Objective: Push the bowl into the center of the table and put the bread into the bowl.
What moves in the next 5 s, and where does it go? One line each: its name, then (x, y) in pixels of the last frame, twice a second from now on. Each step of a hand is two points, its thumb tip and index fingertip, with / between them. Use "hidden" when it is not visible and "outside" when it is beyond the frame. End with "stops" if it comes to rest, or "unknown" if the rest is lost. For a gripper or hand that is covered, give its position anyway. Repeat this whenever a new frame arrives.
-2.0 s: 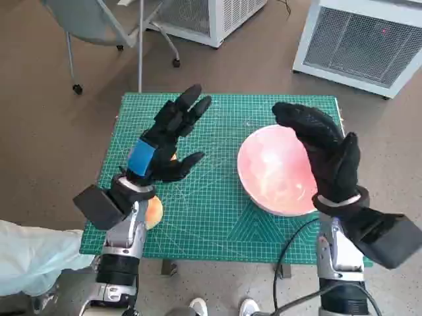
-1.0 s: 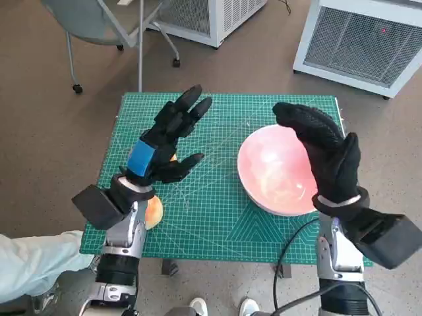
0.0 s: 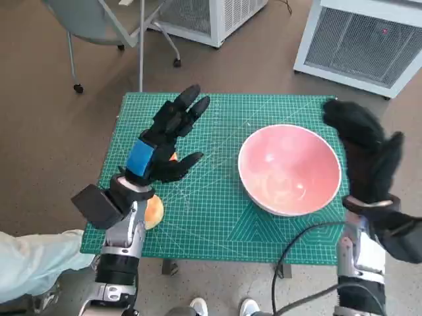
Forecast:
pink bowl: (289, 170) (289, 170) (289, 170) (289, 170) (274, 165) (255, 165) (237, 167) (235, 168) stops
hand on the left: (202, 153)/(209, 97) (202, 153)/(208, 97) (201, 153)/(208, 97) (201, 152)/(206, 96) (194, 155)/(200, 100) (187, 158)/(190, 102) (181, 157)/(181, 103) (178, 158)/(178, 104) (175, 159)/(175, 104) (176, 154)/(177, 99) (182, 154)/(185, 96)
hand on the right: (400, 133)/(326, 104) (411, 139)/(365, 113) (398, 145)/(369, 128) (378, 143)/(349, 130) (363, 134)/(333, 122) (345, 123)/(315, 113) (321, 120)/(291, 113) (329, 111)/(296, 100) (337, 101)/(302, 86) (345, 109)/(291, 80) (349, 136)/(280, 98)

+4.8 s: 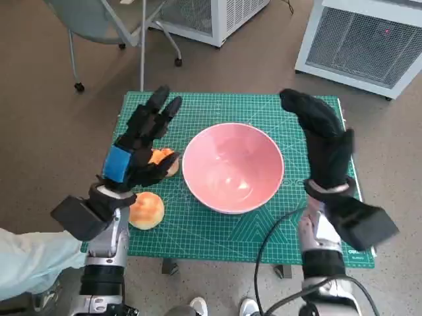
rectangular ridged bread: (154, 162) (154, 162) (154, 162) (154, 162) (154, 162) (154, 162) (154, 162) hidden hidden hidden (166, 128)
hand on the left: (179, 153)/(181, 97) (187, 156)/(191, 95) (170, 162)/(173, 99) (154, 169)/(155, 104) (155, 171)/(155, 113) (160, 172)/(160, 124) (162, 174)/(162, 134) (161, 173)/(166, 141) (160, 167)/(169, 139) (158, 155)/(173, 124) (163, 145)/(183, 112)
hand on the right: (350, 130)/(283, 92) (348, 145)/(277, 107) (347, 143)/(275, 106) (346, 141)/(273, 104) (344, 140)/(273, 104) (343, 139)/(272, 106) (341, 141)/(271, 108) (343, 141)/(272, 108) (343, 142)/(272, 108) stops

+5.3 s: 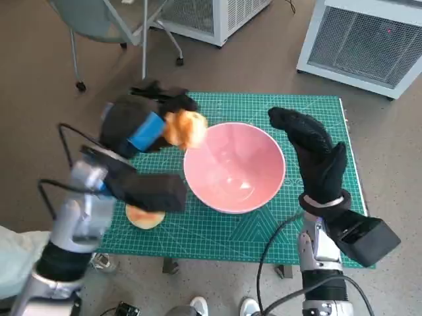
rectangular ridged bread: (179, 124) (218, 152) (223, 162) (226, 168) (230, 174) stops
hand on the left: (173, 142)/(196, 107) (210, 168)/(242, 141) (215, 175)/(245, 151) (212, 180)/(243, 143) (209, 184)/(241, 134) (164, 186)/(189, 124) (134, 205)/(157, 144) (129, 234)/(157, 176) (135, 234)/(165, 183) (140, 232)/(166, 189) (141, 228)/(163, 191)
hand on the right: (342, 143)/(271, 111) (344, 145)/(273, 111) (347, 146)/(274, 111) (348, 147)/(276, 112) (350, 147)/(277, 112) (350, 149)/(278, 114) (349, 148)/(276, 115) (346, 147)/(272, 117) (342, 146)/(268, 117) stops

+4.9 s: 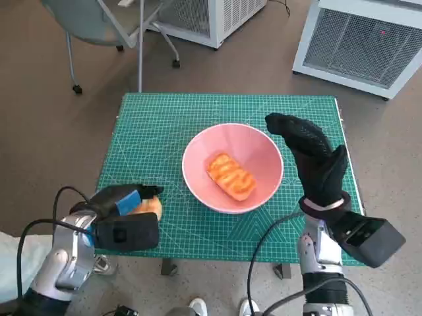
round bread bun: (144, 211) (145, 208) (149, 166) (182, 140) (222, 140) (236, 149) (241, 154) (245, 159) stops
hand on the left: (141, 229)/(163, 190) (138, 224)/(166, 194) (144, 184)/(167, 150) (179, 159)/(202, 123) (215, 157)/(243, 126) (227, 165)/(255, 133) (226, 172)/(254, 127) (225, 179)/(253, 122) (223, 156)/(240, 79) (223, 153)/(222, 68) (215, 153)/(219, 73)
hand on the right: (342, 145)/(268, 117) (344, 146)/(269, 117) (343, 146)/(268, 117) (344, 146)/(270, 117) (347, 147)/(272, 117) (349, 148)/(275, 117) (352, 147)/(277, 116) (355, 147)/(278, 115) (364, 144)/(284, 109) (372, 137)/(287, 99) (376, 132)/(290, 90)

